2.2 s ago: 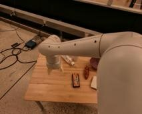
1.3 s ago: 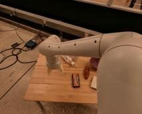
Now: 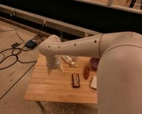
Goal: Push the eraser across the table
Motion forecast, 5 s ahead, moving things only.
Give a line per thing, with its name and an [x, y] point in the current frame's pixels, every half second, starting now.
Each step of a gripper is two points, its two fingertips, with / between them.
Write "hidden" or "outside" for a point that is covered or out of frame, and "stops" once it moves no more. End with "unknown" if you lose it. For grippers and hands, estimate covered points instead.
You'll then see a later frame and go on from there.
orange and black eraser: [76, 80] [76, 80] [76, 80] [76, 80] [76, 80] [76, 80] [76, 80] [76, 80] [74, 81] [70, 80] [64, 78]
robot's right gripper: [50, 75]/[63, 74] [52, 74]/[66, 73] [60, 72]/[73, 71] [67, 73]/[79, 73] [70, 77]/[82, 77] [70, 78]/[82, 78] [71, 79]/[82, 79] [70, 80]/[81, 80] [66, 80]/[76, 80] [59, 79]/[70, 79] [49, 78]/[60, 77]

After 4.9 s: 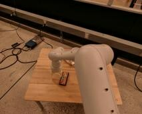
orange and black eraser: [64, 79] [63, 77] [63, 78] [63, 78] [63, 78] [62, 78] [62, 78] [59, 77] [58, 78] stops
robot's right gripper: [50, 78]/[61, 77] [52, 75]/[63, 74] [53, 74]/[65, 74] [56, 76]/[67, 76] [58, 78]/[69, 78] [57, 78]/[68, 78] [53, 76]/[64, 76] [48, 76]/[59, 75] [46, 74]/[57, 74] [55, 74]/[66, 74] [60, 76]/[72, 77]

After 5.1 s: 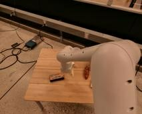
orange and black eraser: [57, 78] [57, 78] [57, 78] [55, 77] [51, 78] [50, 77] [47, 77] [44, 76] [39, 77] [34, 77] [29, 85]
robot's right gripper: [62, 77]/[73, 78] [64, 81]/[76, 82] [64, 81]/[75, 82] [62, 80]/[73, 81] [57, 80]/[68, 81] [54, 80]/[65, 79] [51, 79]/[62, 78] [47, 77]/[58, 75] [42, 77]/[53, 74] [36, 77]/[47, 74] [30, 79]/[41, 75]

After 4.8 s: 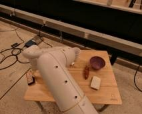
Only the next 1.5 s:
orange and black eraser: [30, 78] [27, 96] [25, 108] [25, 108]
robot's right gripper: [33, 78]/[44, 75] [27, 79]/[38, 74] [30, 71]/[42, 68] [38, 69]/[50, 67]

